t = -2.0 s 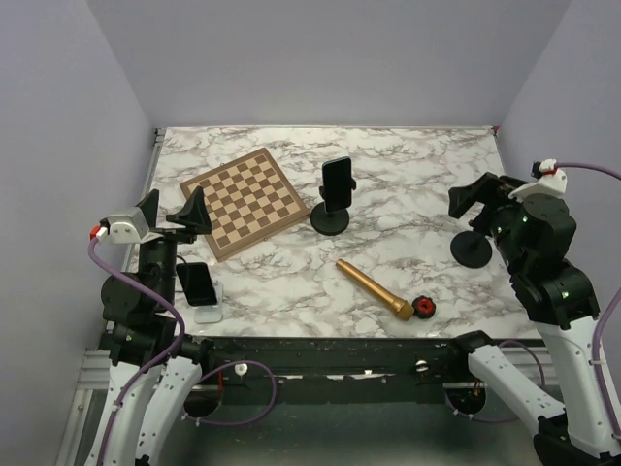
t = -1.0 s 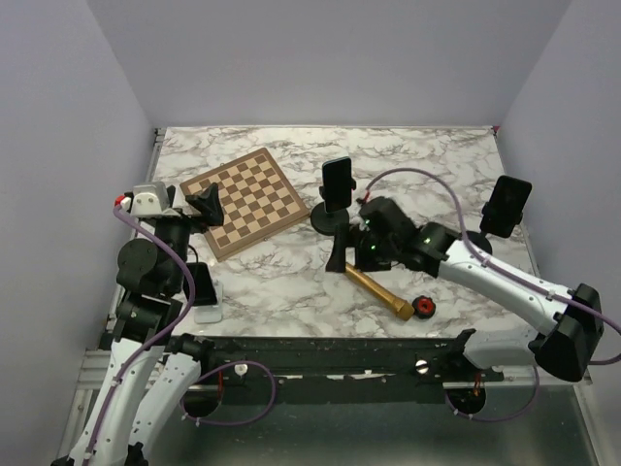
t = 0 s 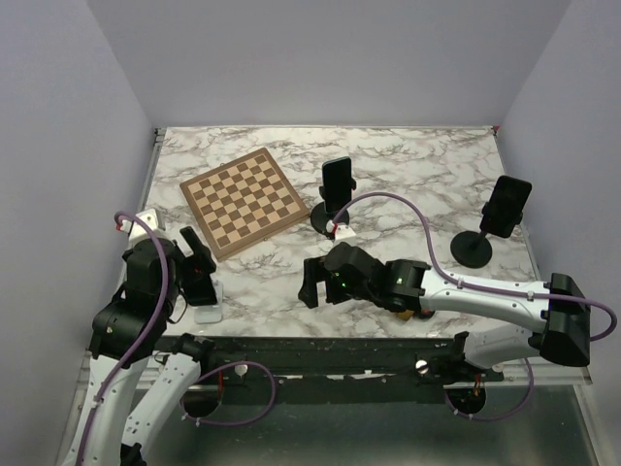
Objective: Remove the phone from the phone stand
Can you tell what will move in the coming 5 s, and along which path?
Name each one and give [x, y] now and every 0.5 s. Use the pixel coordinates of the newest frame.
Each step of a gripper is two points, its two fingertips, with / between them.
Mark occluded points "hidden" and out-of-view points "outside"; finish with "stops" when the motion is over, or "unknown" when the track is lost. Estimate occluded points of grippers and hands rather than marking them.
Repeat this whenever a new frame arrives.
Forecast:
black phone: [197, 283] [197, 283] [197, 283] [197, 283] [198, 285] [202, 284] [209, 282] [242, 288] [243, 288] [246, 283] [254, 284]
robot's left gripper: [171, 263]/[207, 249] [170, 280]/[196, 249] [176, 289]/[188, 255] [188, 285]/[195, 260] [191, 276]/[192, 270] [184, 281]/[184, 279] [196, 282]/[196, 279] [227, 287]/[227, 285] [231, 287]/[232, 285] [235, 284]/[236, 282] [240, 295]/[246, 264]
robot's right gripper: [300, 295]/[330, 286] [302, 293]/[333, 285] [311, 287]/[342, 280] [314, 288]/[344, 281] [313, 289]/[344, 282] [312, 291]/[343, 284] [304, 295]/[330, 279] [255, 318]/[271, 287] [253, 305]/[267, 279] [254, 292]/[263, 275] [265, 293]/[265, 293]

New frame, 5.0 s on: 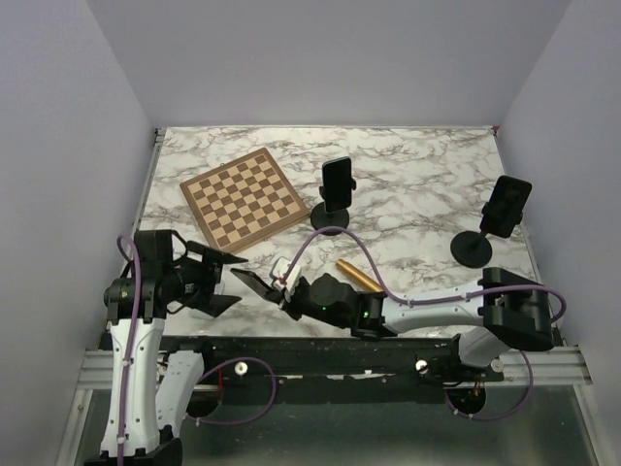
black phone: [254, 284] [314, 269] [391, 241] [388, 195] [357, 176] [353, 167] stops
robot's left gripper: [240, 295]/[246, 260] [197, 243]/[215, 214] [213, 181]/[241, 163] [219, 162]/[254, 163] [227, 155]/[262, 160] [224, 153]/[257, 157] [227, 154]/[260, 157] [230, 155]/[263, 158] [235, 156]/[266, 160] [239, 158]/[270, 162] [242, 159]/[273, 163]
robot's right gripper: [267, 292]/[267, 292] [328, 279]/[328, 279] [392, 242]/[392, 242] [385, 198]/[385, 198] [355, 179]/[355, 179] [352, 175]/[353, 176] [351, 174]/[356, 175] [354, 171]/[373, 177] [370, 211]/[394, 215] [346, 194]/[372, 192] [319, 173]/[350, 169]

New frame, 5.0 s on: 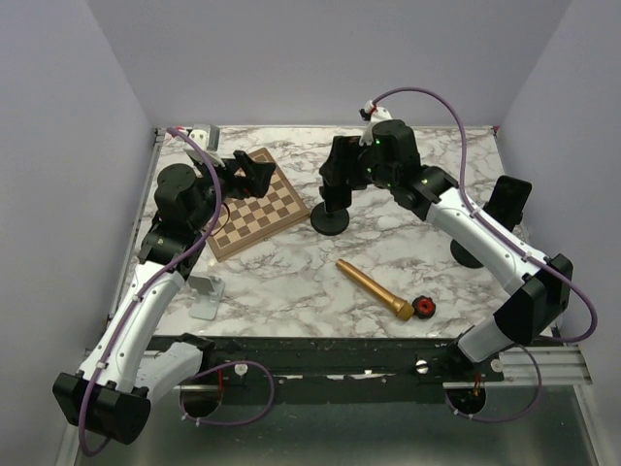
black phone with pale teal edge: [337, 184] [337, 184] [337, 184] [337, 184] [337, 185] [337, 185] [337, 187] [335, 190] [334, 194] stops
black round-base phone stand: [332, 210] [332, 210] [332, 210] [332, 210] [332, 210] [332, 210] [330, 211] [327, 214] [323, 218] stops
robot's left gripper: [242, 159]/[273, 163] [245, 160]/[275, 163] [246, 159]/[276, 163] [248, 160]/[277, 163] [249, 162]/[278, 164] [264, 168]/[285, 170] [309, 190]/[321, 192] [320, 196]/[329, 198] [315, 194]/[328, 198] [316, 198]/[328, 204] [323, 203]/[323, 204]
robot's right gripper: [321, 170]/[351, 167] [321, 176]/[355, 173] [320, 176]/[353, 174] [319, 177]/[350, 175] [323, 177]/[347, 175] [322, 178]/[348, 177] [325, 178]/[350, 179] [322, 183]/[346, 182] [320, 186]/[343, 185] stops

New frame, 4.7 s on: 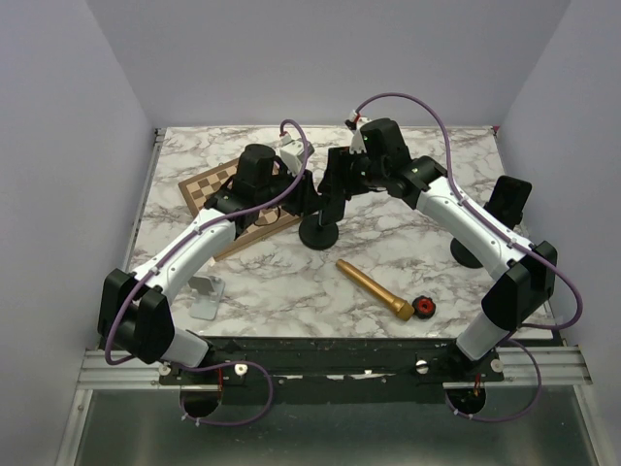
black phone with pale teal edge: [333, 198] [333, 198] [333, 199] [333, 200] [333, 201] [325, 211] [330, 221] [358, 226] [378, 227] [386, 212] [388, 195]
robot's left gripper: [320, 201]/[326, 205] [322, 204]/[323, 204] [321, 203]/[322, 203] [320, 204]/[321, 205] [320, 206]/[322, 207] [319, 204]/[322, 206] [319, 202]/[322, 204] [309, 195]/[323, 204] [279, 172]/[308, 188] [244, 162]/[281, 173] [249, 161]/[285, 173]
robot's right gripper: [319, 190]/[342, 186] [319, 193]/[340, 186] [319, 194]/[339, 185] [319, 196]/[338, 186] [321, 198]/[339, 188] [314, 210]/[327, 198] [315, 216]/[327, 203] [351, 218]/[374, 212] [369, 216]/[395, 217] [381, 205]/[406, 208] [372, 177]/[396, 179]

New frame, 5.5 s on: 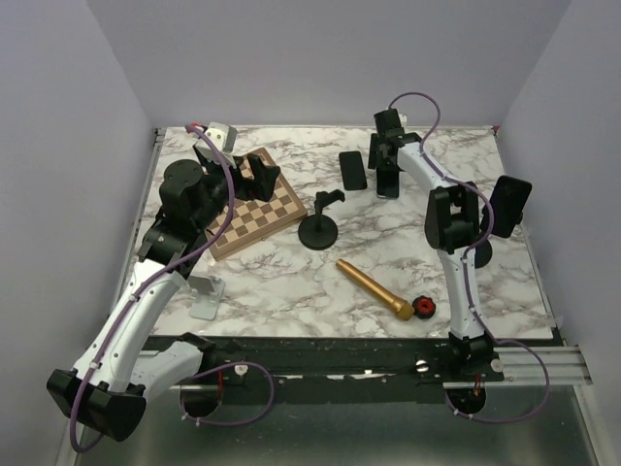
robot's left gripper: [245, 158]/[279, 167] [252, 162]/[284, 169] [252, 162]/[284, 169] [252, 162]/[284, 169] [252, 160]/[284, 168] [262, 163]/[294, 174] [277, 171]/[308, 187] [278, 171]/[308, 189] [283, 172]/[311, 191] [288, 175]/[316, 193] [292, 176]/[318, 194]
robot's right gripper: [375, 168]/[397, 170] [368, 165]/[389, 166] [366, 163]/[387, 164] [363, 162]/[389, 163] [377, 154]/[407, 157] [424, 177]/[460, 185] [476, 182]/[513, 197] [498, 165]/[535, 182] [495, 174]/[533, 188] [495, 188]/[529, 201] [494, 189]/[525, 200]

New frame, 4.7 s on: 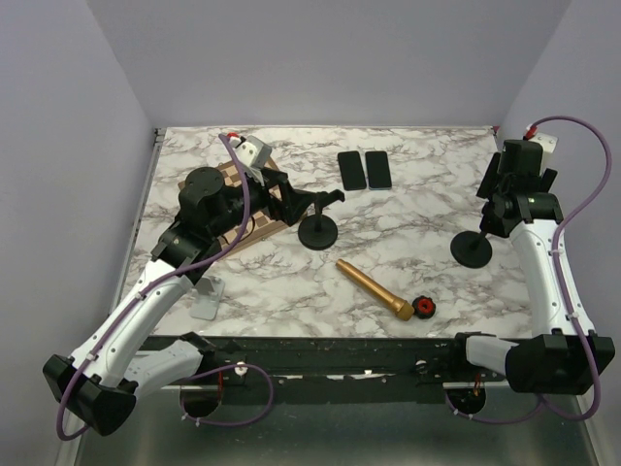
black phone: [506, 206] [498, 204] [458, 198] [428, 200] [420, 199] [420, 199] [420, 199] [420, 199] [415, 199] [410, 199] [399, 203]
black round-base phone stand: [480, 237] [473, 235] [436, 229] [411, 230] [407, 229] [407, 229] [407, 229] [407, 229] [402, 230] [398, 230] [383, 235]
robot's left gripper: [289, 175]/[316, 194] [294, 177]/[320, 195] [304, 182]/[326, 200] [323, 205]/[343, 229] [349, 238]/[369, 259] [357, 258]/[382, 277] [353, 259]/[379, 278] [351, 259]/[377, 277] [349, 259]/[376, 276] [357, 234]/[382, 246] [370, 220]/[386, 228]
robot's right gripper: [495, 189]/[526, 201] [489, 187]/[519, 198] [441, 185]/[470, 192] [411, 187]/[440, 193] [404, 192]/[439, 197] [407, 196]/[442, 197] [404, 188]/[440, 192] [407, 187]/[442, 192] [406, 188]/[436, 192] [393, 193]/[422, 191] [383, 198]/[411, 193]

